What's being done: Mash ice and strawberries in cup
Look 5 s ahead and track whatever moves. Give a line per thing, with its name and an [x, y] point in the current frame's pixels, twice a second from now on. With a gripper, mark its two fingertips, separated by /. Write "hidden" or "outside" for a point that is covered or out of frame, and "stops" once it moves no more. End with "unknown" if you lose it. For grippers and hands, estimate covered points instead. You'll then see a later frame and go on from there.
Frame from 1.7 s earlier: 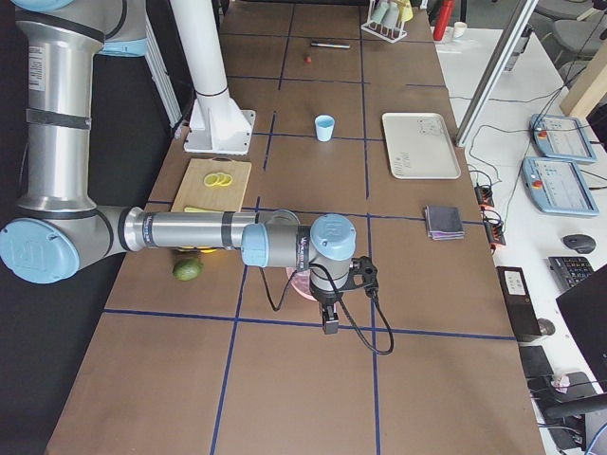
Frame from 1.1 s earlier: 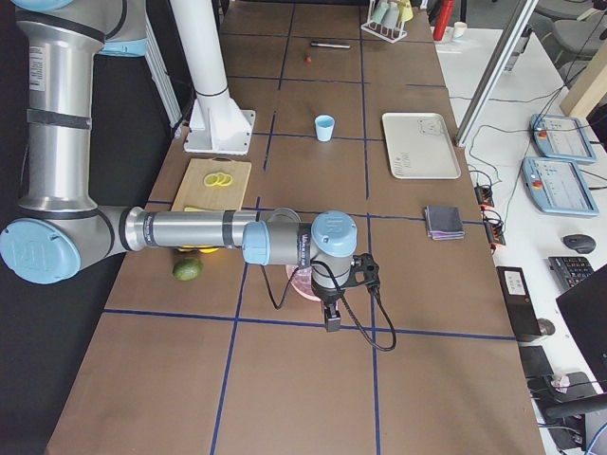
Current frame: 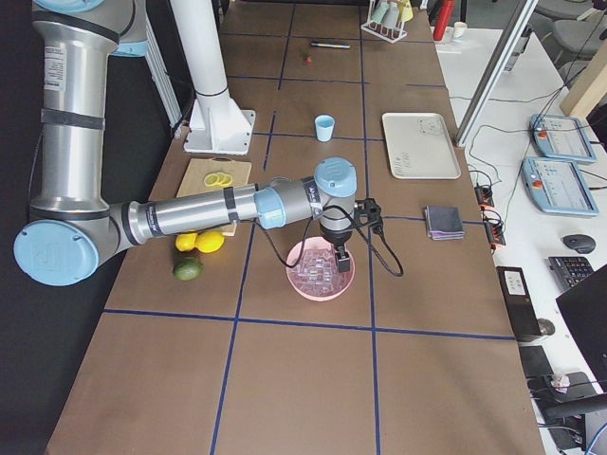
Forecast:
clear ice cube: [323, 266] [323, 266] [323, 266] [323, 266] [323, 266] [323, 266] [323, 266] [323, 266] [323, 266] [323, 264] [326, 252]
robot's right gripper: [334, 237]/[341, 265] [330, 228]/[335, 254] [325, 231]/[330, 256] [322, 237]/[328, 261] [321, 245]/[326, 266] [320, 250]/[324, 268] [318, 252]/[322, 269] [318, 255]/[321, 269] [317, 259]/[320, 271] [318, 262]/[319, 269] [321, 253]/[322, 259]

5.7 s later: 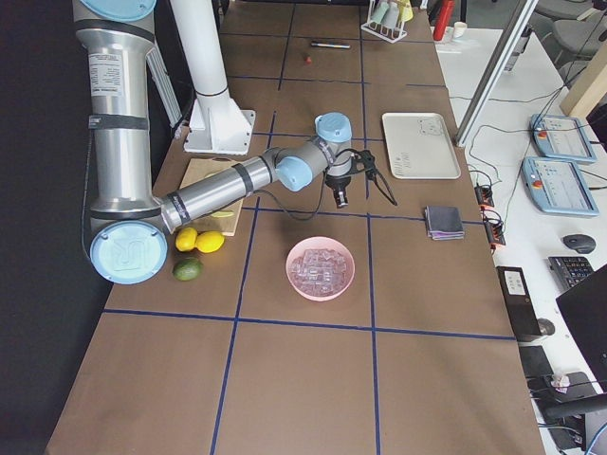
clear ice cube: [341, 205] [339, 165] [337, 143] [334, 132] [332, 124] [329, 121] [327, 118] [326, 116] [328, 118] hidden hidden
robot's right gripper: [338, 205]/[340, 211] [340, 162]/[341, 166] [335, 133]/[336, 137] [333, 124]/[333, 128] [332, 123]/[333, 127] [324, 116]/[324, 119] [324, 114]/[324, 117] [329, 119]/[329, 122] [328, 117]/[329, 120] stops

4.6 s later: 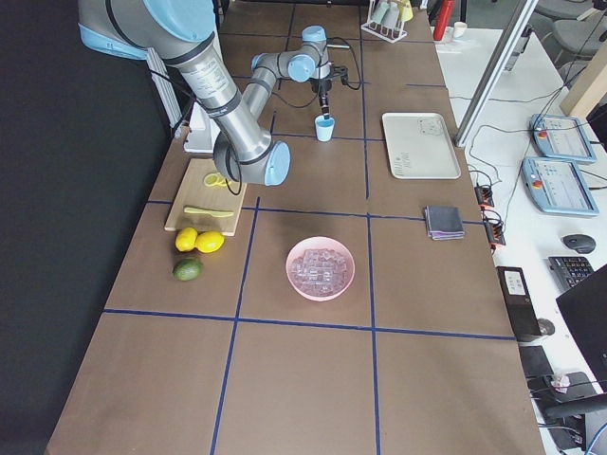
robot's right gripper: [326, 116]/[327, 120] [325, 115]/[326, 123] [327, 109]/[329, 121] [333, 125]/[338, 139] [335, 155]/[342, 172] [334, 186]/[344, 206] [326, 220]/[337, 243] [321, 243]/[328, 267] [318, 256]/[325, 279] [314, 258]/[321, 280] [310, 265]/[317, 286]

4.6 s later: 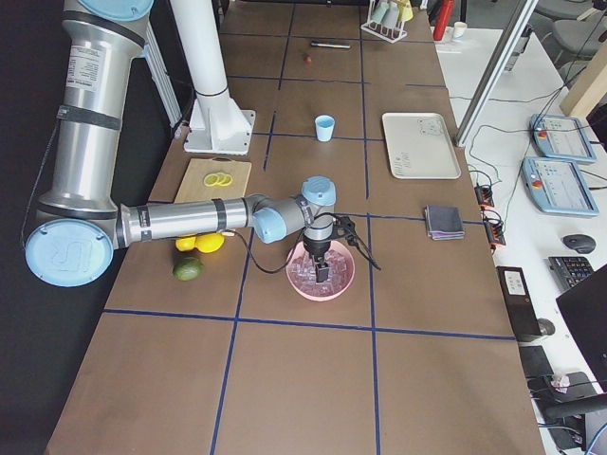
clear ice cube: [317, 281] [317, 281] [317, 281] [317, 277] [324, 251] [335, 214] [335, 180] [336, 145] [337, 111] [330, 114] [322, 119]
robot's right gripper: [313, 259]/[320, 281] [309, 265]/[316, 286] [309, 268]/[315, 287] [311, 273]/[313, 280] [312, 257]/[314, 263] [327, 217]/[330, 222] [341, 162]/[342, 166] [340, 127]/[340, 131] [338, 109]/[338, 113] [328, 114]/[328, 117] [323, 119]/[323, 123]

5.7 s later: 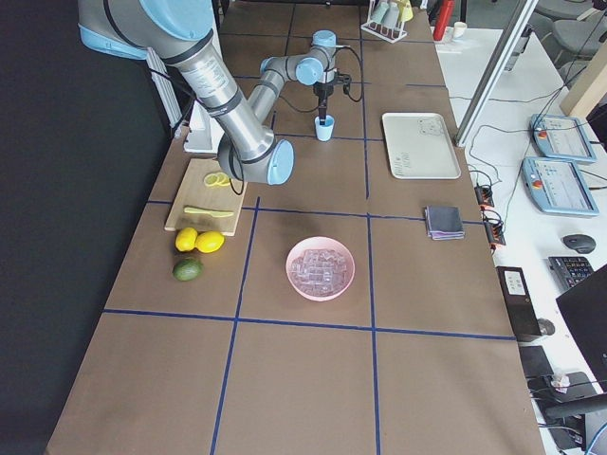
clear ice cube: [331, 284] [331, 284] [331, 284] [331, 284] [331, 284] [331, 284] [331, 284] [331, 283] [332, 280] [339, 246] [347, 211]
robot's right gripper: [323, 114]/[322, 125] [329, 109]/[328, 123] [343, 136]/[346, 152] [345, 181]/[352, 200] [331, 223]/[340, 245] [327, 257]/[335, 278] [325, 269]/[332, 288] [323, 270]/[330, 287] [326, 272]/[330, 283] [328, 271]/[330, 277] [343, 220]/[345, 225]

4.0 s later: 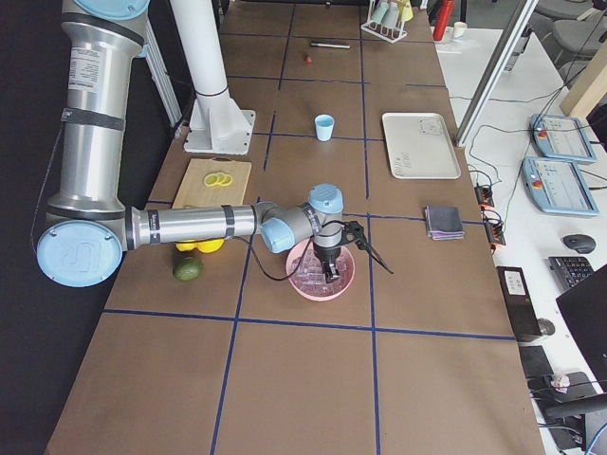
clear ice cube: [332, 280] [340, 244] [347, 209] [355, 174] [340, 138] [327, 112] hidden hidden hidden hidden hidden
robot's right gripper: [326, 272]/[330, 283] [328, 270]/[330, 276] [344, 216]/[346, 221] [349, 153]/[350, 157] [338, 117]/[338, 121] [326, 113]/[326, 117] [324, 114]/[324, 117] [324, 111]/[324, 118] [326, 104]/[325, 118] [345, 113]/[346, 128] [370, 149]/[377, 167]

